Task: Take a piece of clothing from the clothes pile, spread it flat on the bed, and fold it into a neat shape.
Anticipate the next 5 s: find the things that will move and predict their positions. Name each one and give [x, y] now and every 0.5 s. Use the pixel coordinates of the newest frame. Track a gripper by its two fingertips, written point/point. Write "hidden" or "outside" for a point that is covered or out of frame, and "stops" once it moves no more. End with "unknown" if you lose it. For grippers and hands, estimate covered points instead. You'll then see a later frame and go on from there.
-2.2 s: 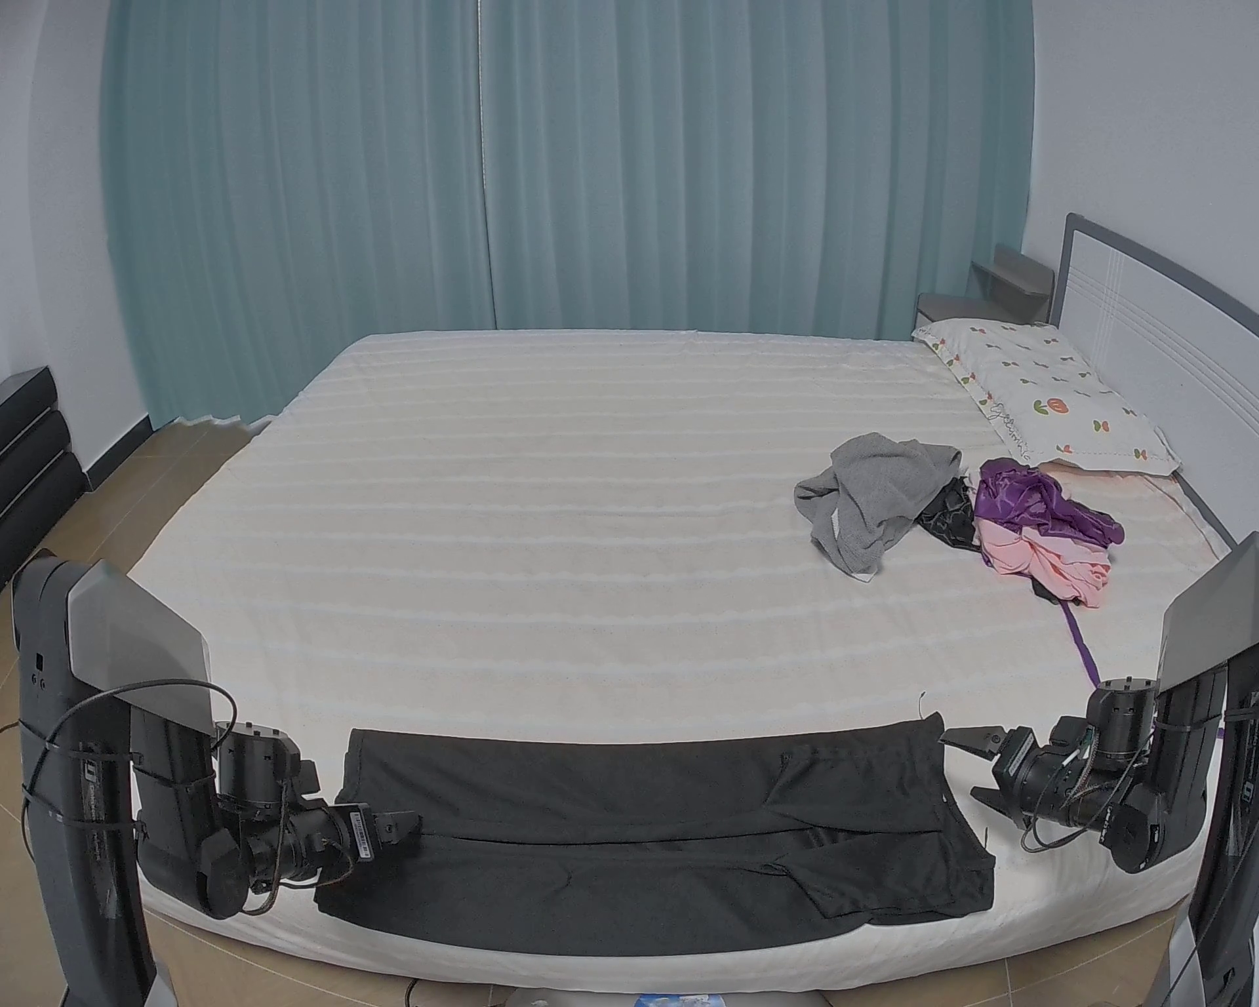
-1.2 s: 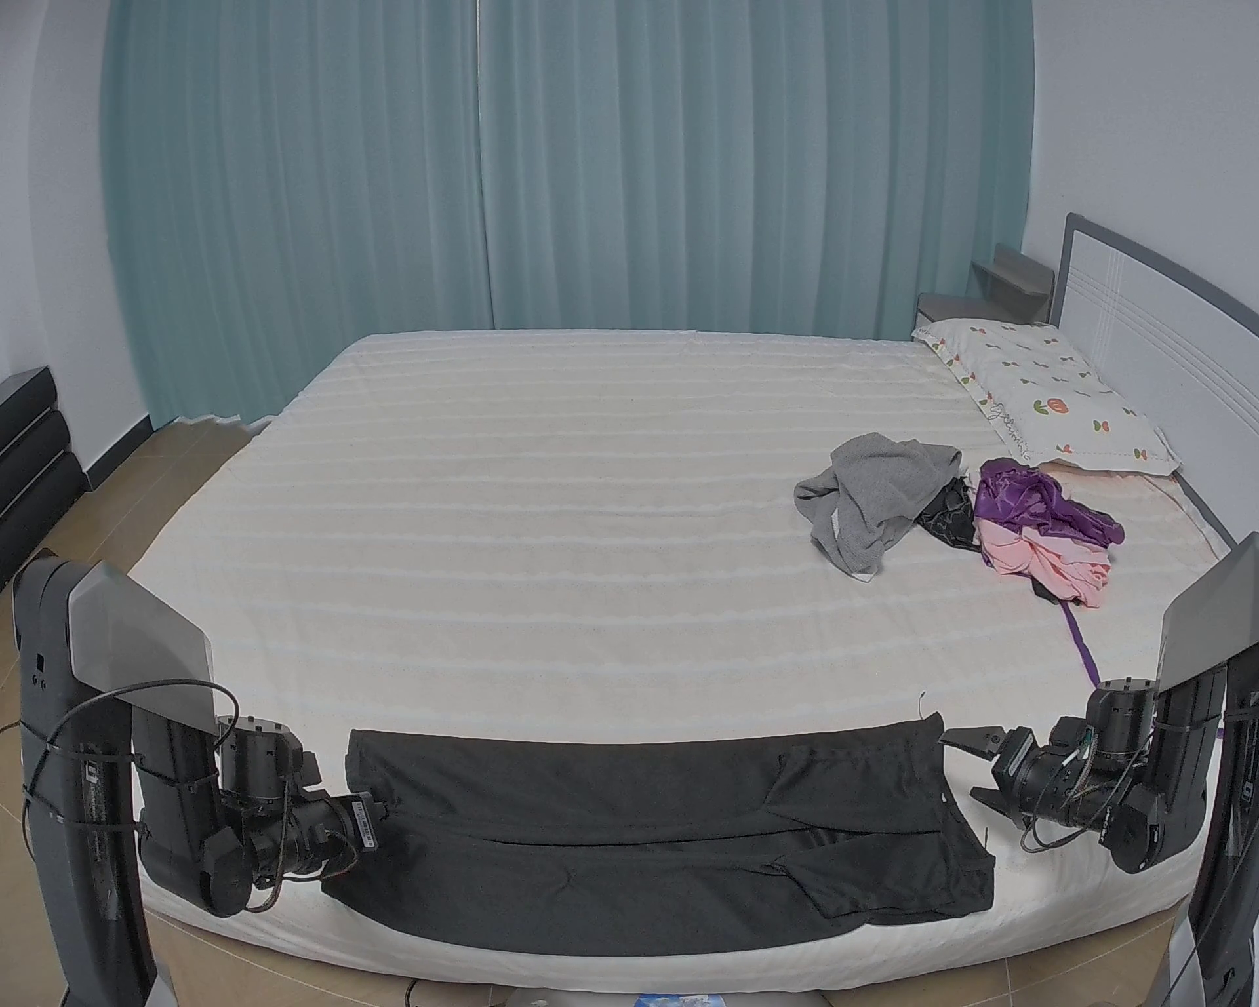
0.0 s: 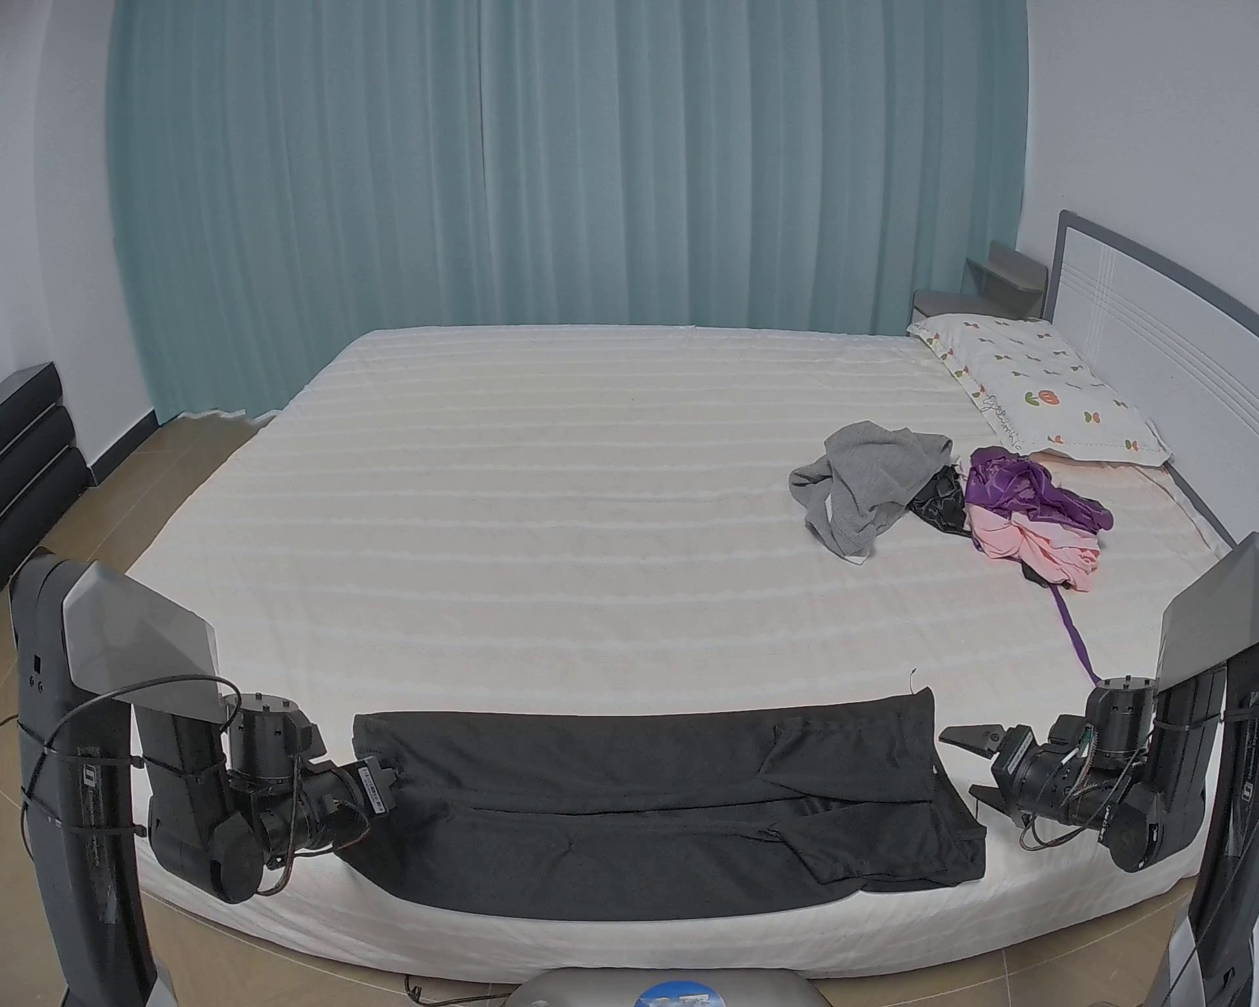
black trousers: [657, 810] [657, 810] [632, 810] [583, 813] [560, 821] [555, 828] [557, 828] [578, 828] [650, 828] [740, 827] [779, 828]
robot's left gripper: [386, 777]/[392, 776] [416, 756]/[422, 754] [481, 747]/[489, 747] [567, 735]/[575, 735] [637, 753]/[645, 753] [611, 775]/[709, 765] [528, 791]/[617, 760] [428, 794]/[487, 738] [425, 808]/[483, 753] stops
robot's right gripper: [944, 736]/[973, 789] [944, 736]/[973, 789] [944, 736]/[973, 789] [944, 737]/[973, 789] [943, 737]/[973, 789] [943, 738]/[973, 790] [942, 739]/[972, 791] [943, 739]/[972, 791] [931, 735]/[965, 785] [875, 768]/[937, 799] [859, 806]/[939, 812]

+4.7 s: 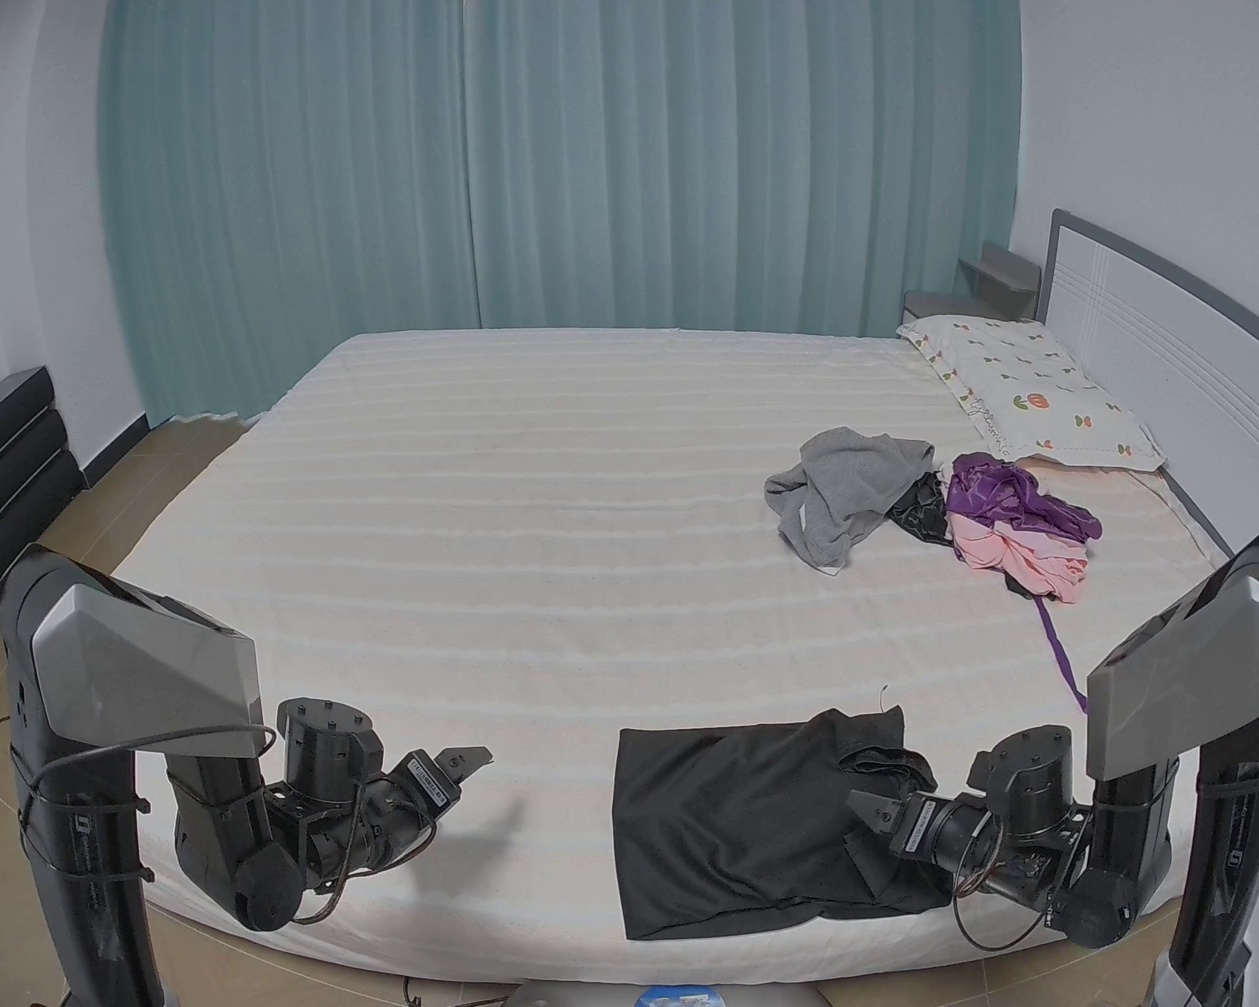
robot's right gripper: [859, 793]/[932, 810] [868, 818]/[950, 819] [869, 857]/[954, 845] [915, 841]/[996, 838] [934, 844]/[1014, 840] [897, 814]/[972, 817] [956, 846]/[961, 845] [923, 844]/[997, 839] [877, 771]/[946, 780] [802, 785]/[873, 795] [868, 714]/[929, 739]

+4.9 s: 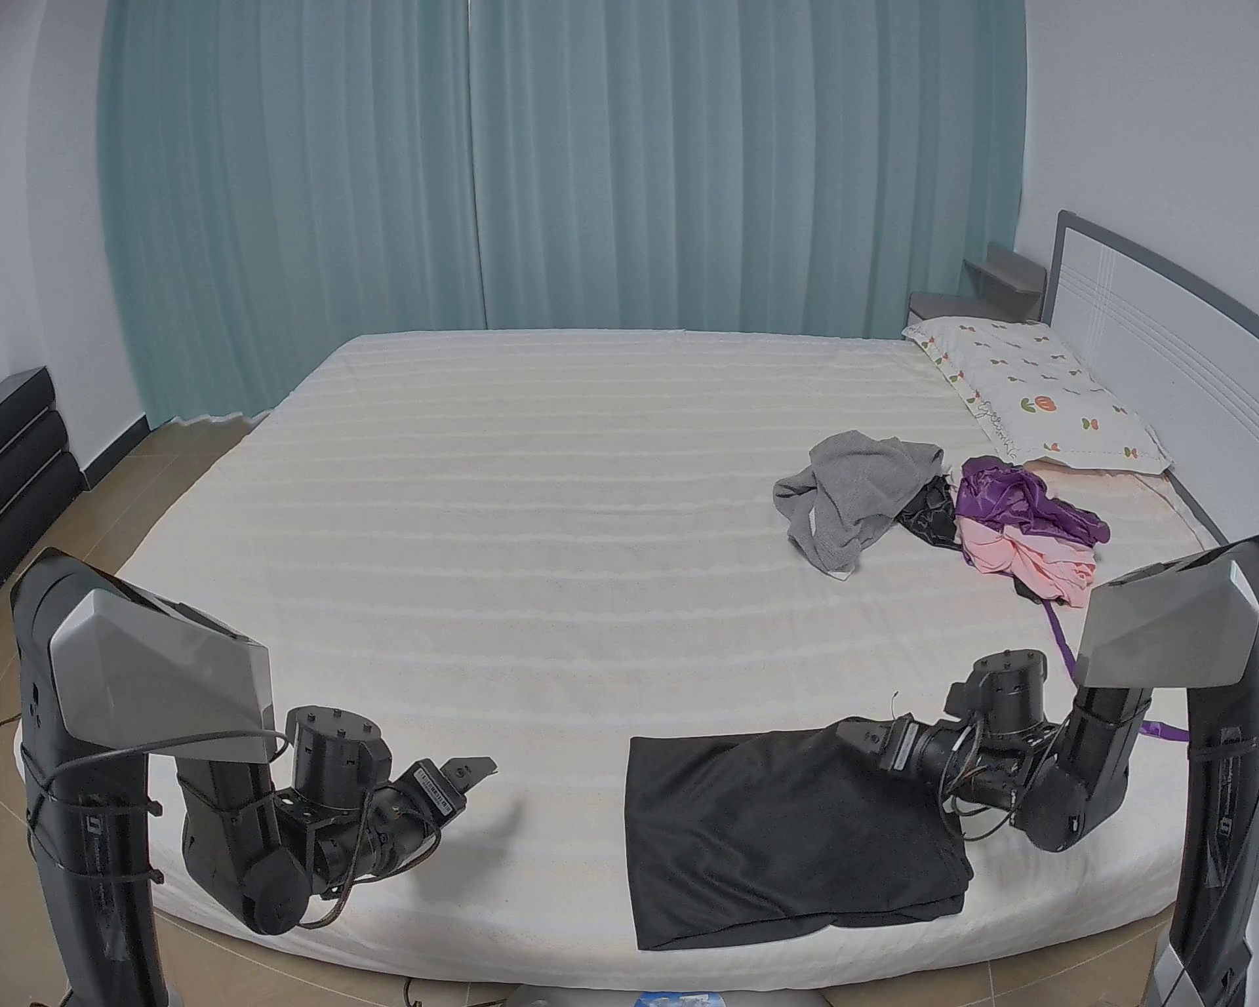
black trousers: [789, 832] [789, 830] [789, 830] [785, 802] [752, 805] [718, 809] [699, 823] [700, 843] stops
robot's left gripper: [429, 819]/[490, 766] [429, 818]/[489, 765] [429, 816]/[490, 763] [432, 815]/[493, 763] [438, 804]/[499, 751] [440, 800]/[501, 747] [449, 804]/[512, 753] [489, 765]/[562, 725] [509, 750]/[586, 720] [539, 738]/[543, 736] [534, 721]/[538, 719]
robot's right gripper: [844, 730]/[908, 750] [899, 691]/[953, 725] [893, 708]/[946, 741] [890, 712]/[943, 746] [890, 707]/[943, 741] [875, 721]/[930, 753] [854, 735]/[912, 763] [821, 736]/[879, 761] [789, 724]/[847, 747] stops

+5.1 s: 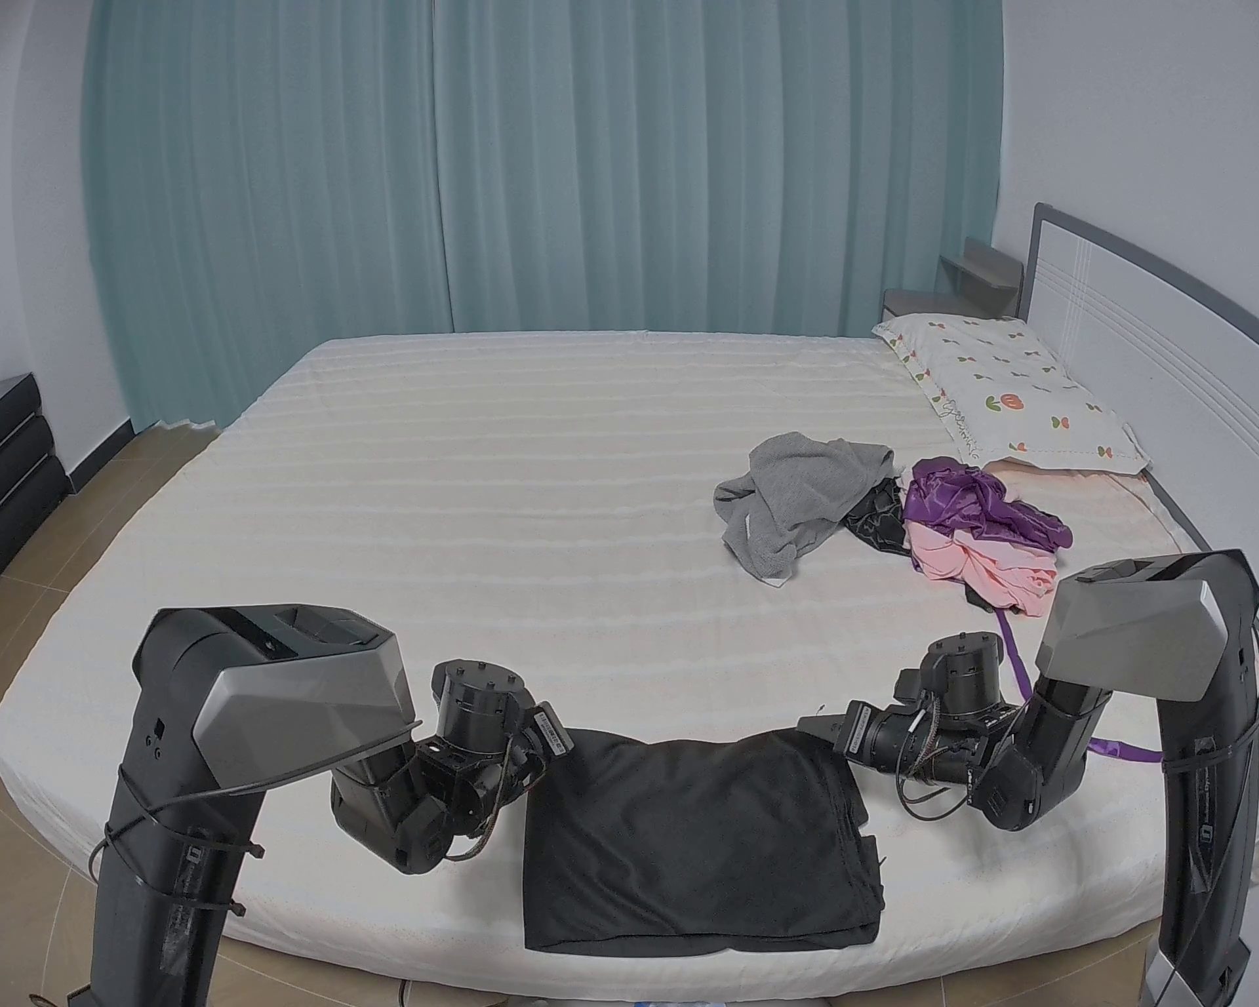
black trousers: [698, 842] [687, 824] [687, 828] [687, 830] [685, 820] [683, 783] stops
robot's left gripper: [534, 720]/[538, 718] [518, 703]/[521, 701] [519, 707]/[524, 704] [483, 730]/[553, 693] [466, 752]/[536, 711] stops
robot's right gripper: [801, 723]/[834, 737] [836, 713]/[839, 715] [832, 712]/[835, 714] [811, 717]/[867, 746] [804, 832]/[865, 845] [793, 831]/[854, 841] [792, 832]/[846, 840] [837, 851]/[840, 851] [853, 858]/[856, 858] [847, 865]/[877, 863] [824, 755]/[883, 769]

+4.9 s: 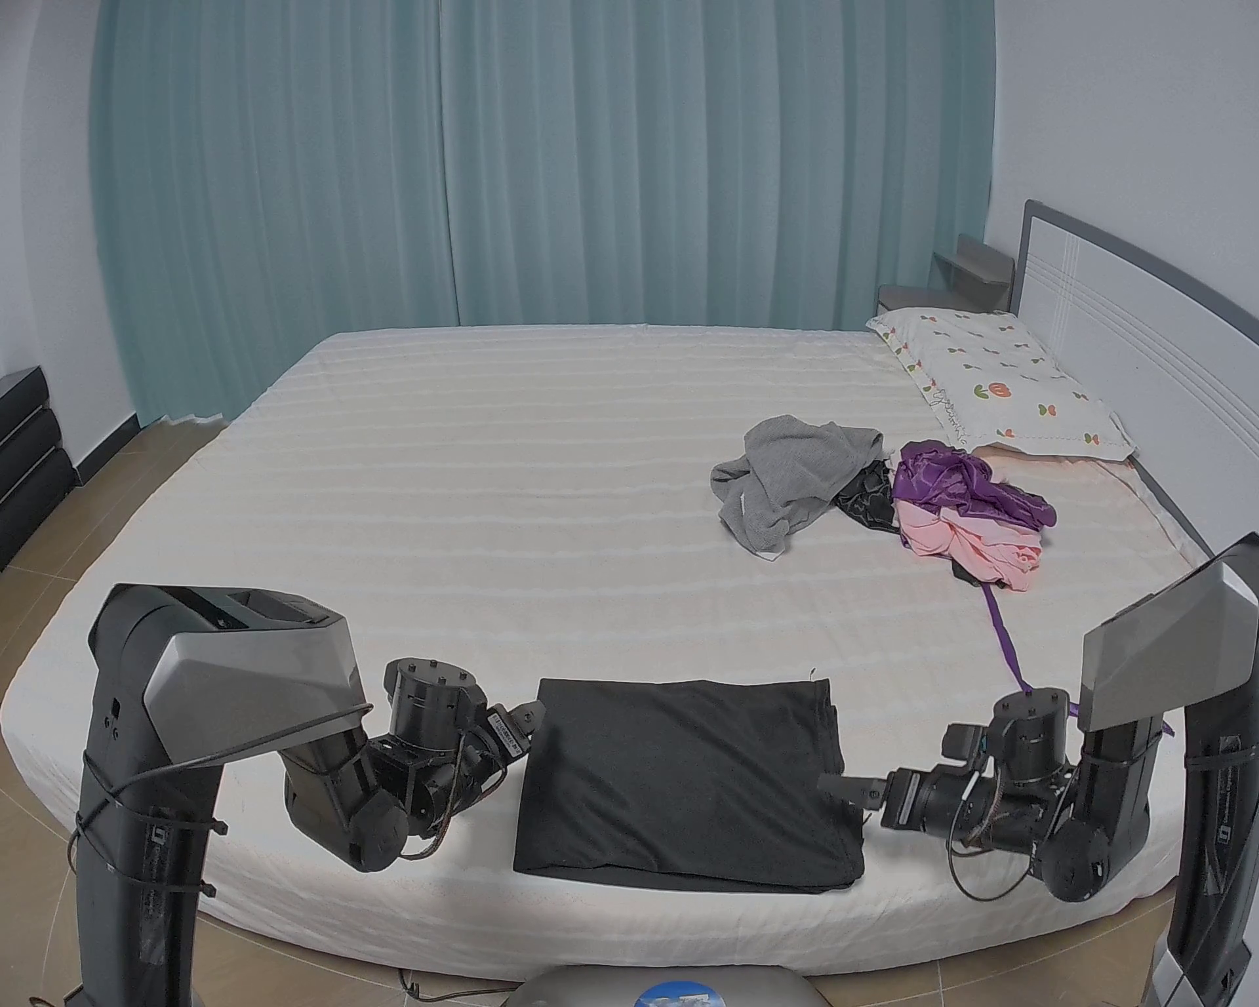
black trousers: [687, 785] [687, 785] [687, 785] [691, 783] [692, 783] [692, 783] [693, 799] [691, 818] [671, 825] [661, 829] [653, 832]
robot's left gripper: [466, 750]/[536, 709] [467, 751]/[537, 710] [467, 753]/[537, 712] [467, 753]/[537, 712] [467, 753]/[537, 712] [467, 752]/[537, 711] [466, 750]/[535, 707] [469, 753]/[538, 710] [470, 759]/[540, 717] [463, 767]/[534, 726] [477, 798]/[555, 765]
robot's right gripper: [825, 783]/[885, 792] [804, 684]/[863, 708] [813, 679]/[825, 685] [837, 665]/[840, 667] [841, 679]/[844, 681] [822, 671]/[879, 701] [854, 665]/[902, 712] [866, 702]/[904, 755] [868, 713]/[907, 765] [868, 720]/[907, 772] [868, 726]/[907, 777]

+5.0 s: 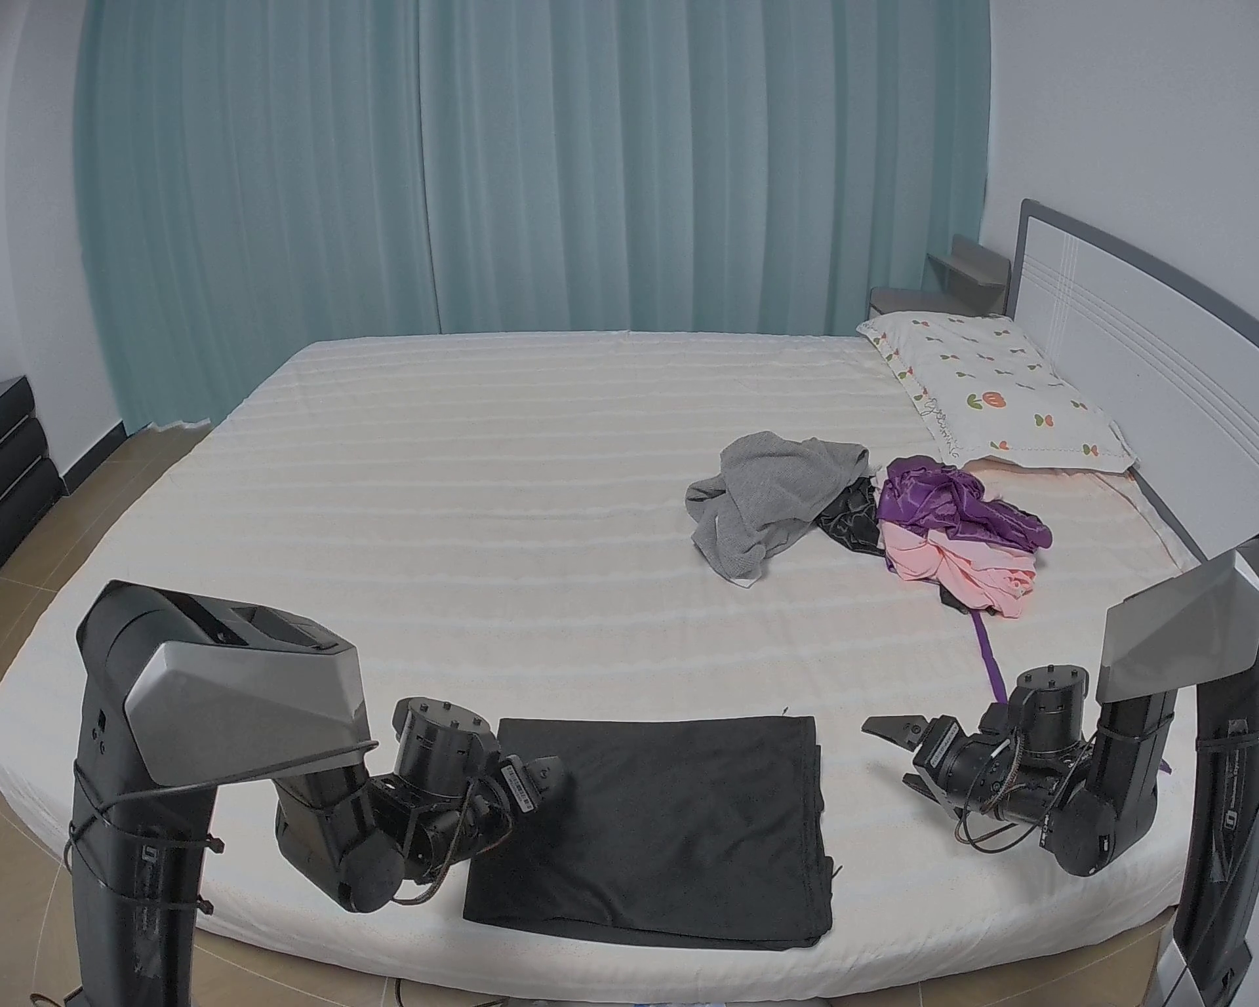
black trousers: [653, 832] [653, 832] [651, 832] [649, 832] [649, 832] [649, 822] [648, 804] stops
robot's left gripper: [477, 798]/[555, 765] [514, 787]/[522, 784] [506, 799]/[512, 796] [508, 795]/[513, 792] [500, 799]/[506, 796] [502, 798]/[507, 795] [504, 781]/[509, 778] [493, 773]/[498, 770] [482, 765]/[487, 761] [473, 763]/[478, 759] [470, 766]/[475, 763]

